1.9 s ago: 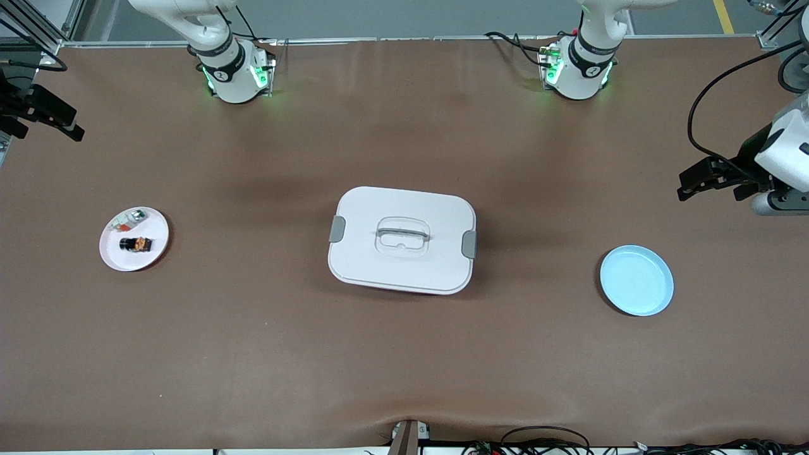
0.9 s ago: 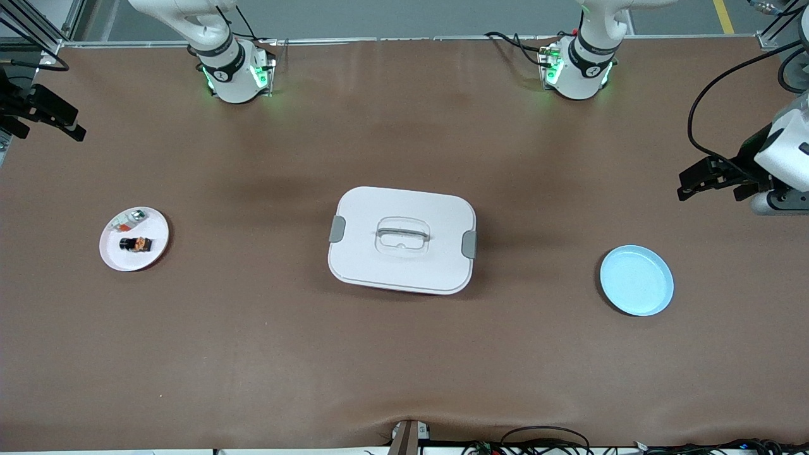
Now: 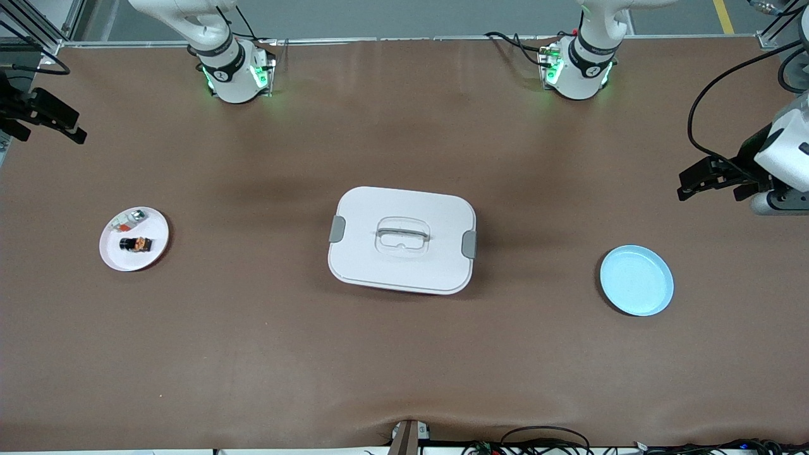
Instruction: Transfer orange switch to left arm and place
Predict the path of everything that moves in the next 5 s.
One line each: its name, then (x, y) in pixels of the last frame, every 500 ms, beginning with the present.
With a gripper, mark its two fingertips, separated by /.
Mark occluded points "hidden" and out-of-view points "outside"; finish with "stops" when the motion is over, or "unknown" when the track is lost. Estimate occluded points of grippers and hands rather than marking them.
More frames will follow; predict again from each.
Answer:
robot's right gripper: (31, 137)/(83, 140) (58, 169)/(106, 172) (75, 193)/(118, 198) (74, 203)/(117, 209) (95, 232)/(134, 236) (95, 244)/(131, 246) (105, 250)/(140, 250) (105, 245)/(138, 245) (115, 242)/(147, 242) stops

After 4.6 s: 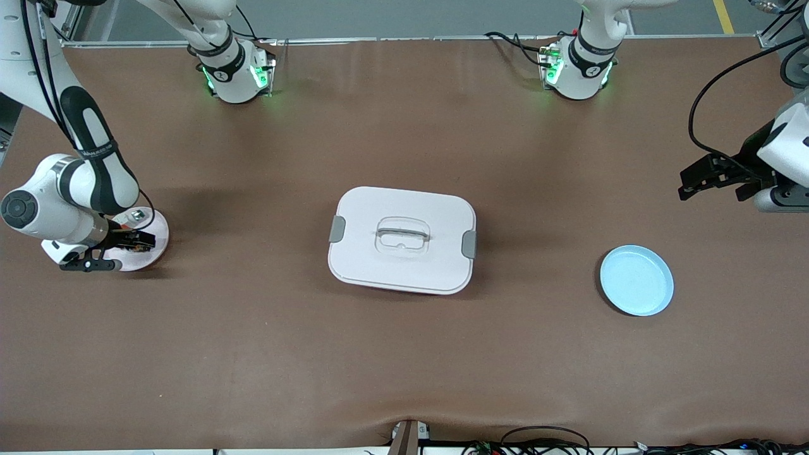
orange and black switch: (135, 244) (134, 243) (133, 242) (131, 241) (151, 246) (195, 245) (240, 244) (295, 235) (343, 231) (380, 233) (402, 233)
robot's left gripper: (683, 196)/(735, 197) (683, 196)/(736, 197) (683, 196)/(736, 197) (681, 195)/(734, 196) (677, 196)/(728, 197) (647, 190)/(692, 195) (608, 190)/(640, 199) (561, 206)/(589, 216) (495, 211)/(526, 222) (447, 210)/(481, 223) (424, 216)/(458, 229)
robot's right gripper: (118, 244)/(150, 244) (116, 244)/(149, 244) (120, 244)/(144, 244) (118, 241)/(142, 242) (138, 240)/(162, 246) (182, 234)/(203, 247) (233, 231)/(249, 252) (294, 213)/(306, 241) (345, 211)/(353, 243) (382, 213)/(387, 247) (409, 210)/(413, 244)

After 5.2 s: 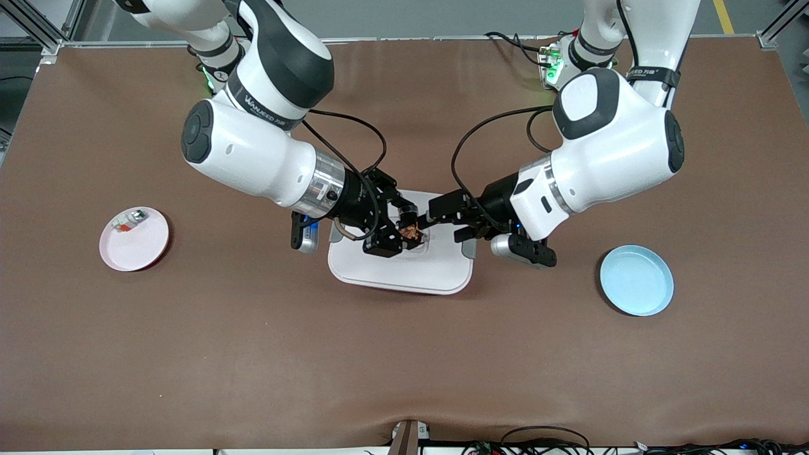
orange and black switch: (408, 233) (416, 233) (419, 233) (420, 233) (421, 235) (431, 241) (481, 226) (584, 217) (648, 221) (664, 235) (673, 250)
robot's left gripper: (420, 224)/(453, 236) (412, 227)/(445, 241) (408, 227)/(441, 240) (411, 233)/(424, 238) (412, 234)/(425, 239) (419, 237)/(431, 242) (467, 225)/(480, 229) (581, 210)/(595, 213) (637, 219)/(654, 219) (650, 234)/(666, 234) (662, 249)/(678, 248)
robot's right gripper: (412, 210)/(415, 244) (424, 206)/(427, 241) (427, 211)/(429, 245) (427, 212)/(429, 246) (424, 209)/(426, 251) (380, 212)/(390, 257) (287, 213)/(309, 249) (195, 207)/(232, 226) (114, 207)/(157, 213) (81, 210)/(129, 208) (76, 210)/(123, 208)

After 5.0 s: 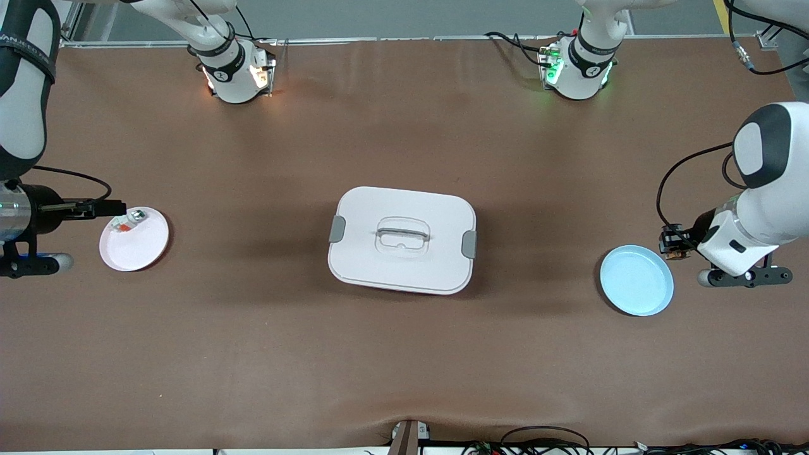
orange and black switch: (674, 250) (677, 260) (671, 264) (665, 268) (657, 273) (649, 277) (644, 279) (641, 278) stops
robot's left gripper: (663, 249)/(679, 249) (668, 259)/(683, 258) (667, 274)/(679, 267) (667, 280)/(673, 268) (657, 286)/(659, 273) (651, 287)/(652, 274) (647, 290)/(647, 277) (645, 288)/(645, 275) (641, 286)/(641, 274) (639, 285)/(639, 272) (645, 298)/(645, 266)
robot's right gripper: (75, 210)/(123, 208) (63, 213)/(113, 217) (48, 201)/(99, 207) (20, 188)/(73, 195) (14, 183)/(66, 191) (9, 177)/(62, 184) (14, 170)/(67, 176) (23, 161)/(74, 168) (29, 147)/(78, 153) (32, 138)/(81, 144) (35, 133)/(83, 139)

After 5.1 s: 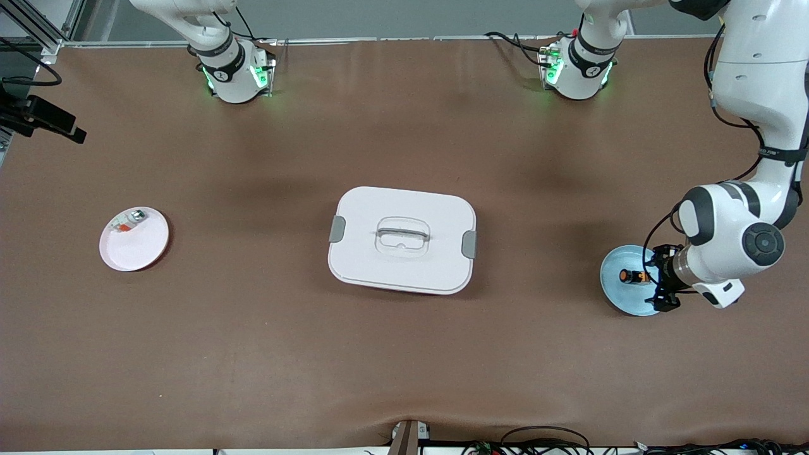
robot's left gripper: (649, 300)/(648, 266) (654, 295)/(666, 264) (643, 286)/(672, 268) (643, 282)/(679, 272) (668, 275)/(710, 270) (698, 248)/(745, 244) (718, 220)/(769, 215) (714, 204)/(769, 201) stops
robot's right gripper: (35, 132)/(83, 138) (34, 130)/(81, 136) (31, 131)/(78, 137) (18, 135)/(72, 141) stops

